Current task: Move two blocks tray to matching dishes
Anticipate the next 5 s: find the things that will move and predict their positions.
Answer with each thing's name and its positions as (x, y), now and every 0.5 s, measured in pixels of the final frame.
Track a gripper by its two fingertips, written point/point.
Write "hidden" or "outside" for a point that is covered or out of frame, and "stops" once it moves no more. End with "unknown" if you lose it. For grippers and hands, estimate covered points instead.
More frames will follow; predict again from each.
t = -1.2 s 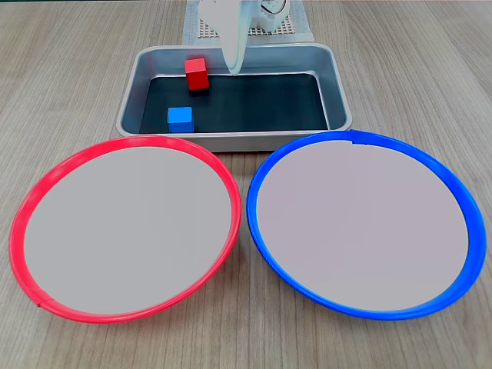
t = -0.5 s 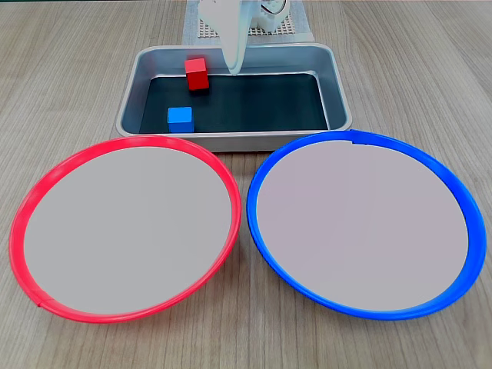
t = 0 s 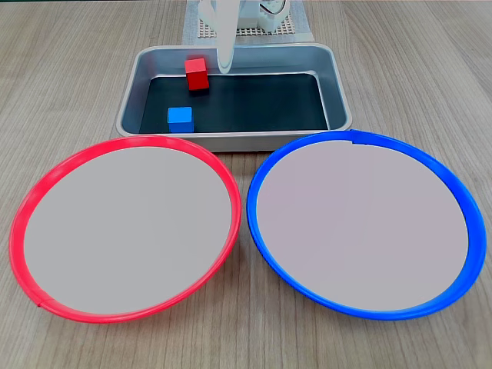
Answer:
red cube: (197, 75) (197, 74) (195, 73) (179, 91) (138, 198) (117, 260) stops
blue cube: (181, 121) (180, 121) (179, 120) (179, 120) hidden (178, 120) (169, 121) (199, 142) (286, 193) (356, 234) (356, 234)
white robot gripper: (223, 72)/(226, 72) (175, 43)/(204, 43) (165, 77)/(210, 72) (162, 94)/(195, 95) (128, 165)/(163, 165) (138, 100)/(156, 98) (145, 114)/(170, 113) (180, 130)/(222, 131) (258, 150)/(328, 156) (316, 128)/(379, 133) (274, 61)/(278, 59)

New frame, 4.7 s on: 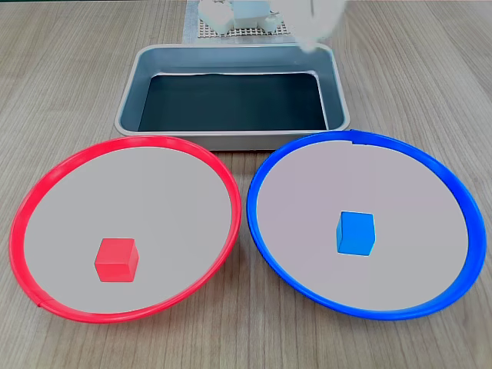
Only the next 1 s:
white robot gripper: (306, 51)/(311, 48) (253, 67)/(256, 67) (232, 74)/(235, 74)

